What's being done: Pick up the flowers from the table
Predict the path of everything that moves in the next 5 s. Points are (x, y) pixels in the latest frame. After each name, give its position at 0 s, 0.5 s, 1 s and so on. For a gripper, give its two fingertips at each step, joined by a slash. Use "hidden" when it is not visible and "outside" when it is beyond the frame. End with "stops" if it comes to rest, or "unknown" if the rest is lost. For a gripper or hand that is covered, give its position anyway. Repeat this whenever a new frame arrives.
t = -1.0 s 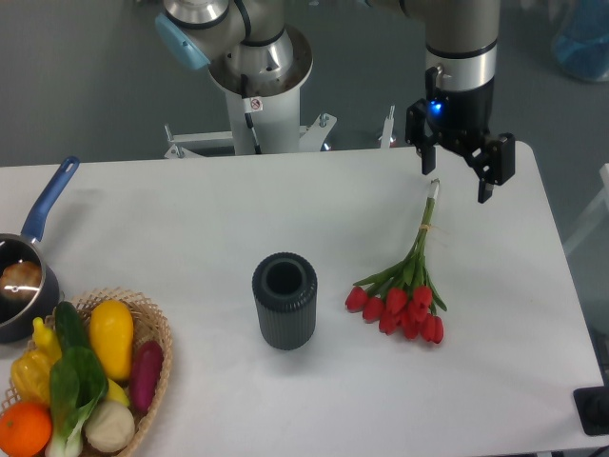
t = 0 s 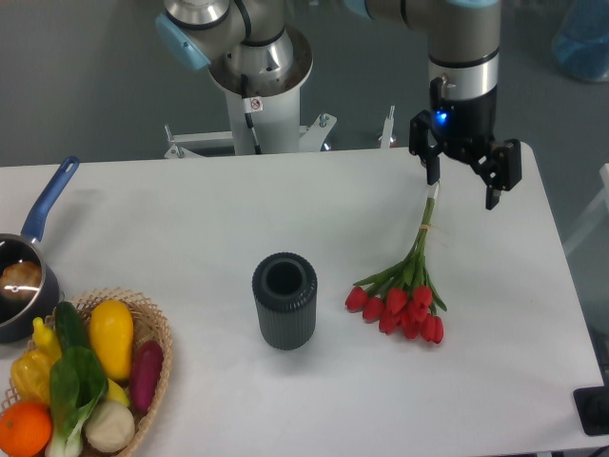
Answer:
gripper: (489, 204)/(436, 182) (488, 204)/(433, 184) (483, 211)/(429, 193) (468, 232)/(418, 213) (453, 250)/(407, 230) (451, 262)/(406, 240) (439, 269)/(396, 247) (427, 270)/(396, 253) (422, 268)/(408, 261) (423, 268)/(413, 262) (435, 266)/(423, 260)

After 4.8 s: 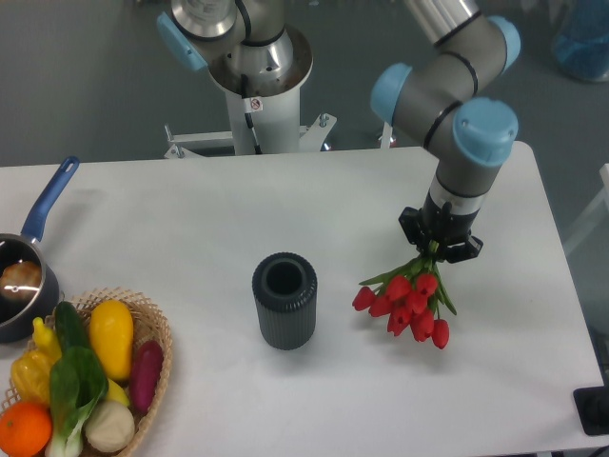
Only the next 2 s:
bunch of red tulips: (413, 284) (405, 297) (389, 295) (386, 285) (383, 280)
gripper: (435, 262)/(424, 256) (427, 279)/(414, 272) (413, 281)/(398, 274) (408, 271)/(393, 263) (408, 266)/(393, 258)

